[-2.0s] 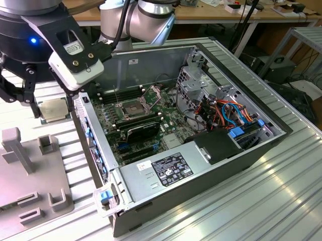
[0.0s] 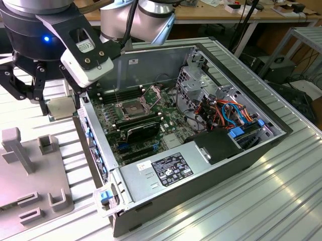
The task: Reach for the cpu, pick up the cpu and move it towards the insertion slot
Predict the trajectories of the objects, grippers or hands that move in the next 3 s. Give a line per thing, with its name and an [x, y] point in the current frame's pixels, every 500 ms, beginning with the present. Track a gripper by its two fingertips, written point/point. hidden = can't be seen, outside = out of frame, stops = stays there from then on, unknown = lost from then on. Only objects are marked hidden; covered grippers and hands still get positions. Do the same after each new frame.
square silver CPU: [62, 108] [64, 107] [66, 107] [69, 106] [72, 105] [76, 104] [77, 103]
gripper: [76, 105]/[48, 110] [78, 105]/[50, 109] [80, 104]/[53, 108] [83, 103]/[56, 108] [86, 102]/[59, 106] [89, 101]/[63, 105] [93, 100]/[67, 104]

